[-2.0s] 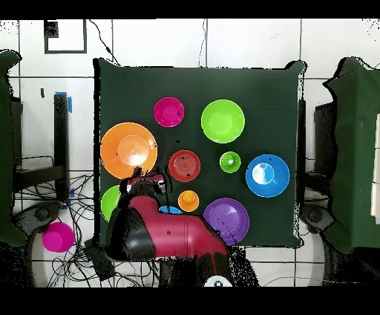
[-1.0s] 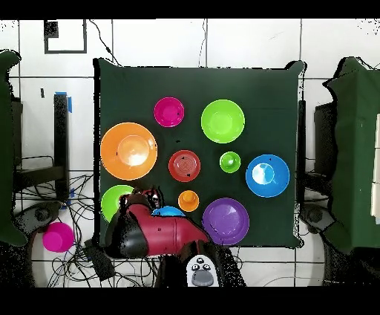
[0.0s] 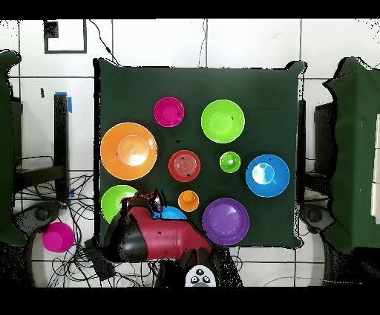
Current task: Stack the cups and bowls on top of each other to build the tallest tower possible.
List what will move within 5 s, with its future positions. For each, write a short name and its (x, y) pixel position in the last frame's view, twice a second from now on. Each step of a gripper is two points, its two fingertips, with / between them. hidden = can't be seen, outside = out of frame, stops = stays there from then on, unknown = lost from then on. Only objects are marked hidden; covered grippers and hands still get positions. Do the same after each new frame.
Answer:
gripper: (142, 192)/(155, 189) (142, 190)/(155, 188) (142, 184)/(155, 182) (154, 177)/(167, 176) (160, 177)/(172, 176) (159, 178)/(171, 177) (159, 178)/(171, 177) (159, 178)/(172, 177) (164, 174)/(176, 173) (166, 167)/(178, 166) (166, 154)/(179, 152)

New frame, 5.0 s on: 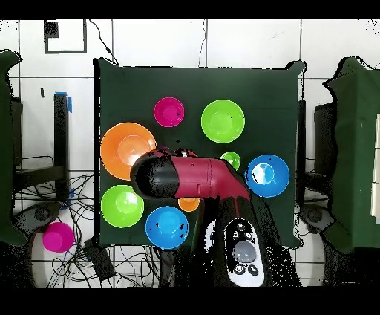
gripper: (166, 153)/(179, 152) (167, 145)/(181, 143) (165, 139)/(178, 137) (166, 138)/(179, 136) (166, 143)/(178, 141) (168, 144)/(180, 142) (167, 143)/(179, 141) (166, 142)/(179, 140) (166, 140)/(178, 138) (166, 134)/(178, 132) (167, 134)/(179, 132)

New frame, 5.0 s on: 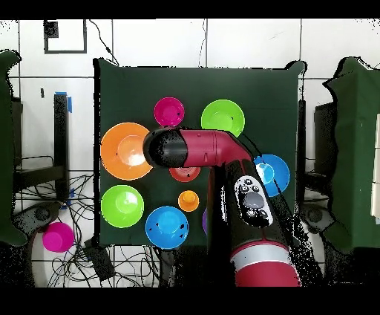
gripper: (167, 134)/(179, 132) (167, 133)/(179, 132) (167, 133)/(179, 131) (168, 124)/(180, 122) (171, 119)/(183, 118) (177, 130)/(188, 129) (182, 136)/(193, 135) (182, 136)/(193, 135) (183, 129)/(195, 128) (183, 123)/(195, 122) (181, 123)/(193, 122)

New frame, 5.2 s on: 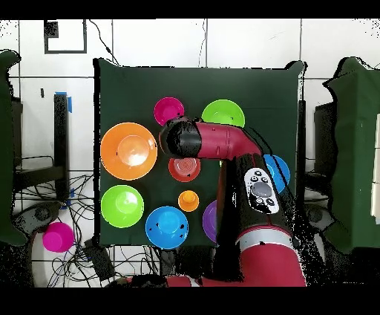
large orange bowl: (129, 151) (129, 151) (129, 151) (129, 151) (129, 151) (129, 151) (129, 151) (127, 151) (124, 152) (138, 147) (142, 146)
gripper: (181, 123)/(193, 122) (180, 122)/(192, 122) (179, 130)/(191, 130) (181, 137)/(192, 140) (184, 135)/(193, 141) (183, 145)/(191, 152) (172, 148)/(180, 155) (144, 146)/(154, 153) (153, 144)/(161, 151) (171, 139)/(180, 146) (171, 138)/(180, 145)

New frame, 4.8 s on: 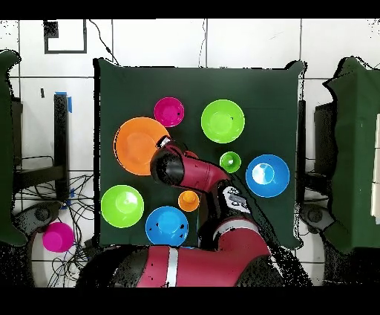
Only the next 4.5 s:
large orange bowl: (142, 146) (142, 146) (136, 147) (134, 147) (134, 147) (134, 147) (134, 147) (133, 147) (125, 148) (123, 148)
gripper: (171, 138)/(180, 145) (171, 138)/(180, 145) (169, 139)/(177, 146) (157, 143)/(167, 150) (163, 139)/(172, 146) (179, 129)/(187, 136) (183, 135)/(191, 142) (170, 139)/(178, 145) (148, 130)/(158, 135) (143, 126)/(154, 131)

